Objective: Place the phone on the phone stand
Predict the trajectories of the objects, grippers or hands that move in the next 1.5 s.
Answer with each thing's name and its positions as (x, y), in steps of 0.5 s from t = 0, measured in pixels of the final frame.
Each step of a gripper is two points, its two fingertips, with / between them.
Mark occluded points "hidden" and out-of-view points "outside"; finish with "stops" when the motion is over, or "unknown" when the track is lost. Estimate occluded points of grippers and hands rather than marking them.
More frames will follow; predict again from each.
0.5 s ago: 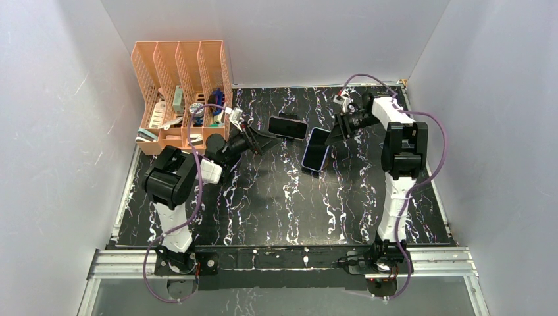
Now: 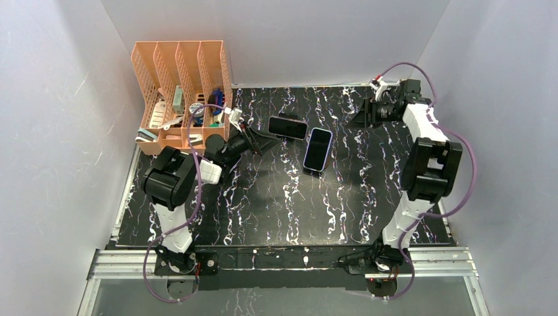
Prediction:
robot's left gripper: (275, 135)/(281, 139) (259, 110)/(278, 120) (196, 118)/(225, 120) (177, 131)/(204, 129)
robot's right gripper: (345, 126)/(352, 124) (347, 121)/(363, 120) (348, 120)/(367, 126) (344, 123)/(363, 128)

